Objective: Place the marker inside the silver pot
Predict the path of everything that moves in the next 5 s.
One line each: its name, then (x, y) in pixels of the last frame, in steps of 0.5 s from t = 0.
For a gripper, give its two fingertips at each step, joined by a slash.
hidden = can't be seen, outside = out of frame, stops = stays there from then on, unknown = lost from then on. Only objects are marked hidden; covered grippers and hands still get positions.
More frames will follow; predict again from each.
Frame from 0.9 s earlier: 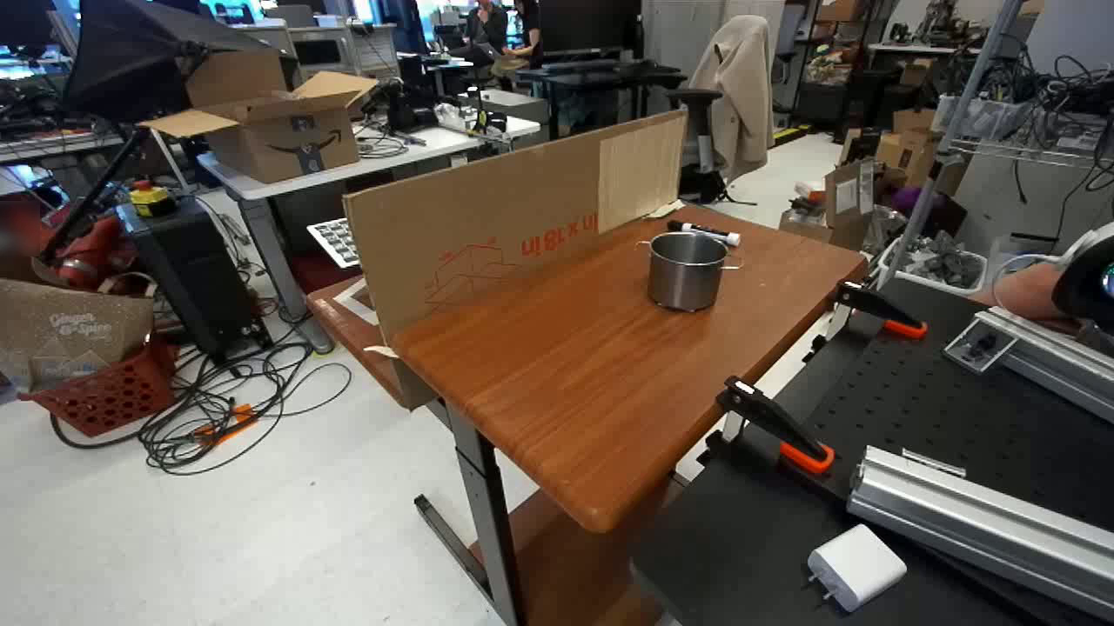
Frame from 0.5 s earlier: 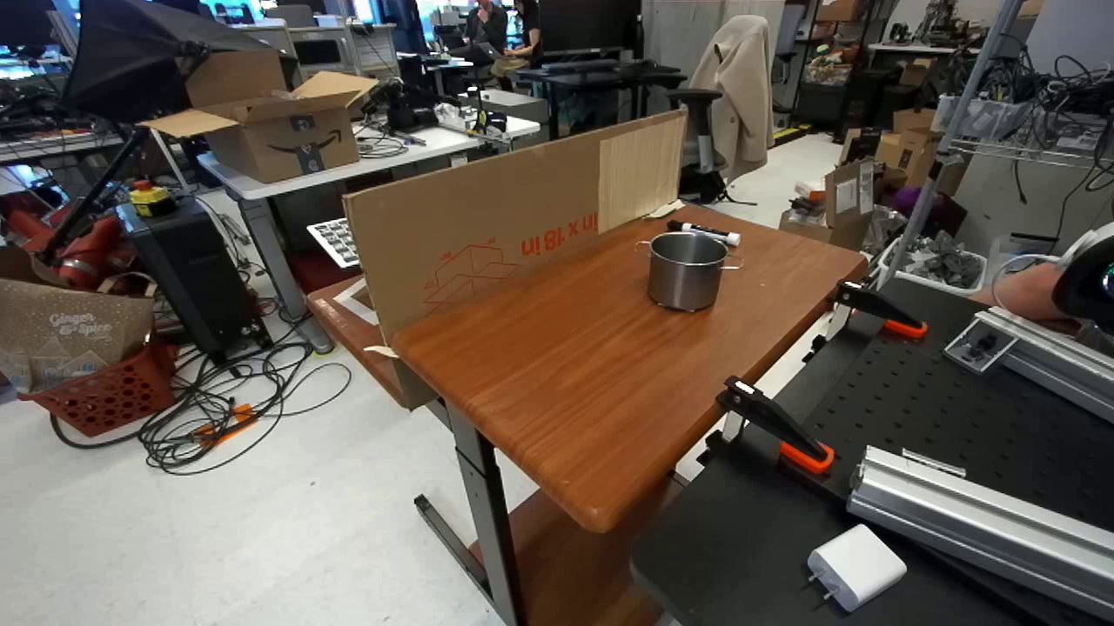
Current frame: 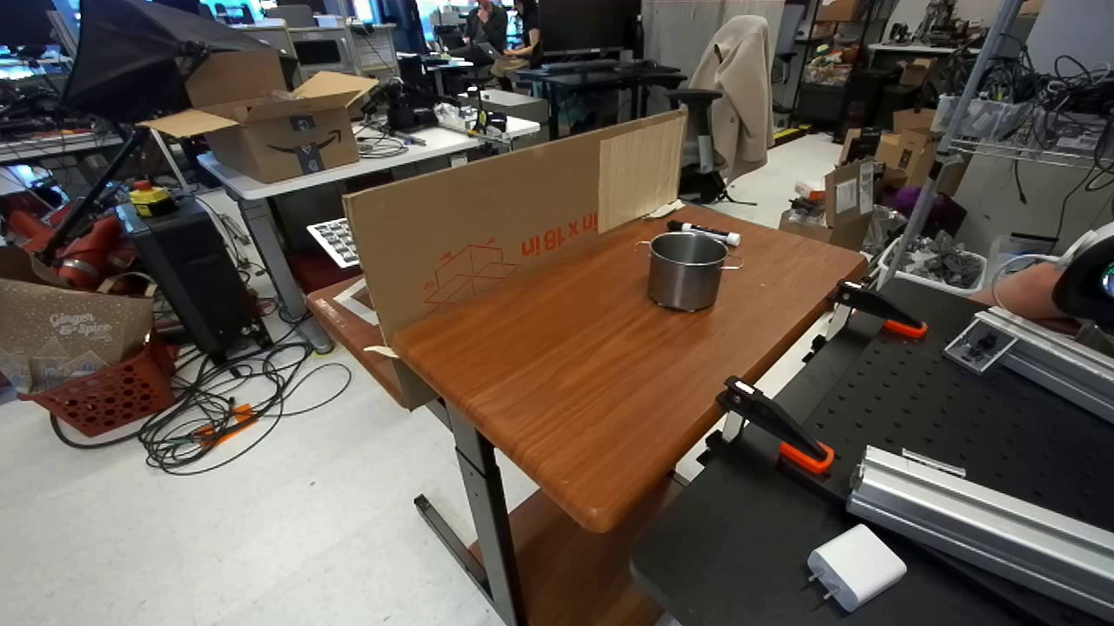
black and white marker: (703, 231) (703, 231) (703, 231) (703, 231) (703, 231) (703, 231) (703, 231) (705, 231) (707, 230) (704, 228) (702, 200)
gripper: outside outside (846, 4)/outside (780, 88)/(744, 86) (765, 139)/(729, 144) (749, 176)/(713, 183) (729, 196)/(690, 205) (711, 212)/(671, 221) (705, 226)/(677, 235) (693, 225)/(685, 228) (692, 197)/(683, 199)

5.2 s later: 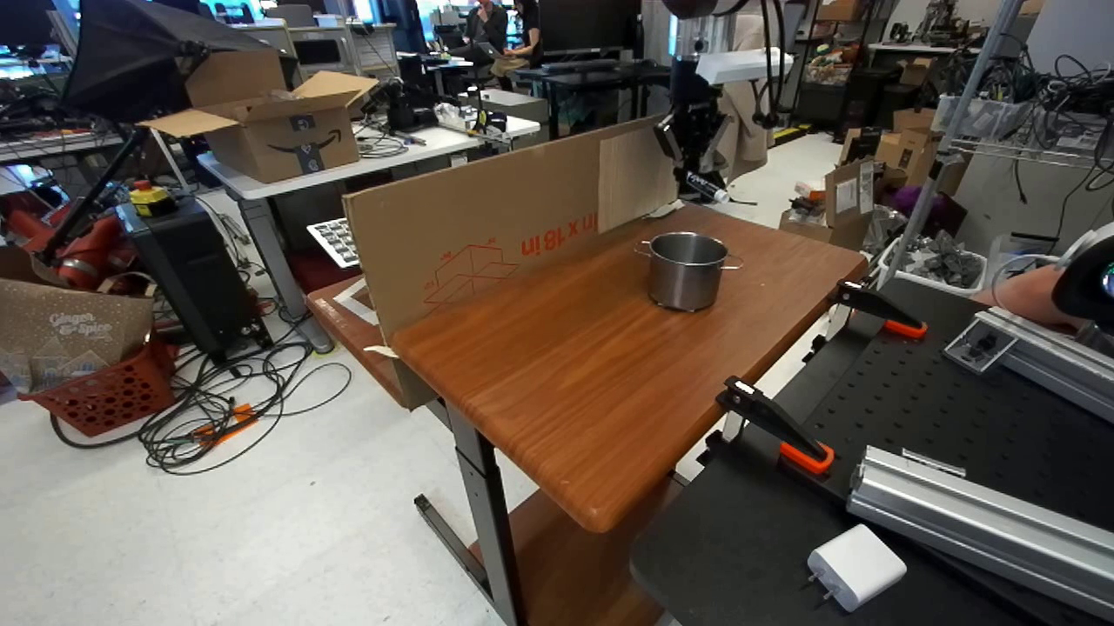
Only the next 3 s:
black and white marker: (701, 186) (693, 186) (685, 201) (676, 216) (684, 233) (668, 246) (675, 247)
gripper: (691, 180)/(682, 182) (681, 174)/(672, 175) (668, 179)/(659, 181) (658, 195)/(648, 198) (663, 214)/(655, 217) (675, 211)/(646, 222) (685, 195)/(642, 210)

